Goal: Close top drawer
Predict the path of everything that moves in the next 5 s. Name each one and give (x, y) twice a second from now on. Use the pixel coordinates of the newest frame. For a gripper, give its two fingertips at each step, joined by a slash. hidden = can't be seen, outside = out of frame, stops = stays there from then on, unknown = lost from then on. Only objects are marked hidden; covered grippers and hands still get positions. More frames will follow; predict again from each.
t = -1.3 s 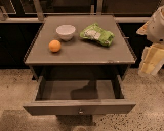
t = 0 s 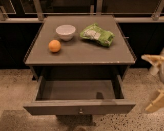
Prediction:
gray top drawer: (80, 91) (80, 91) (80, 91) (80, 91) (80, 91) (80, 90) (80, 88) (80, 86) (80, 83) (80, 80) (80, 78)
robot gripper: (142, 57)/(144, 111) (129, 80)/(130, 121) (115, 103)/(117, 130) (112, 112)/(113, 125) (108, 117)/(108, 123) (103, 118)/(103, 121) (99, 113)/(99, 115) (95, 107)/(95, 109) (92, 101)/(91, 103) (88, 95)/(88, 97) (87, 93)/(86, 95)

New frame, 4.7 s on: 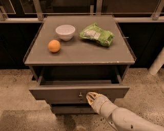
gray top drawer: (80, 79) (80, 78) (80, 77) (80, 76) (80, 74) (80, 72) stops
robot gripper: (87, 93)/(86, 95) (86, 92)/(85, 95) (85, 92)/(84, 94) (84, 91)/(83, 93) (83, 88)/(82, 90) (81, 86)/(80, 88) (83, 85)/(82, 87) (86, 86)/(85, 88) (89, 86)/(88, 89) (101, 84)/(99, 87) (102, 84)/(99, 90)

